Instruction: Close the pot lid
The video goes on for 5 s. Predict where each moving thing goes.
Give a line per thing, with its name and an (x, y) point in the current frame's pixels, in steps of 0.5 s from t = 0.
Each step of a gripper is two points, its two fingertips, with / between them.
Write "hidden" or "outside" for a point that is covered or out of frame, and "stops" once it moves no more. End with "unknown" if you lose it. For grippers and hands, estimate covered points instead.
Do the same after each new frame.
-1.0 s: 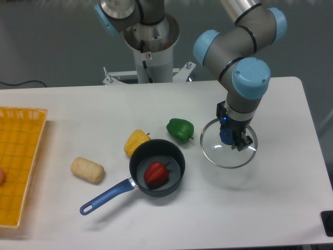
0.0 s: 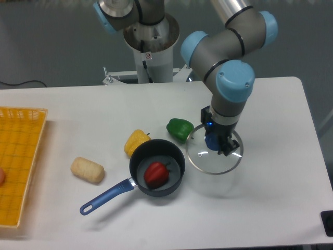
glass lid with blue knob: (214, 148) (197, 149) (183, 152) (172, 156) (164, 159) (159, 162) (158, 163) (158, 164) stops
gripper: (217, 149)/(211, 141) (200, 148)/(193, 140) (185, 151)/(179, 143) (174, 155)/(167, 147) (167, 157)/(161, 149) (162, 161)/(156, 153) (159, 163)/(153, 155) (160, 164)/(154, 156) (159, 164)/(153, 157) (158, 166)/(152, 158) (159, 168)/(153, 160)

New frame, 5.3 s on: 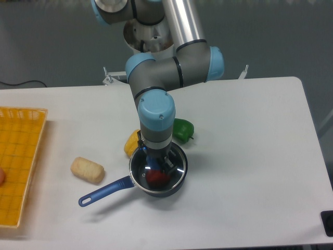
gripper: (159, 167)/(153, 159) (161, 165)/(155, 157) (162, 165)/(156, 157) (162, 165)/(155, 158) (162, 166)/(155, 158) (162, 167)/(154, 157) (165, 169)/(153, 154) (166, 170)/(151, 152) (168, 168)/(150, 146) (190, 155)/(170, 134) (230, 140)/(215, 116)

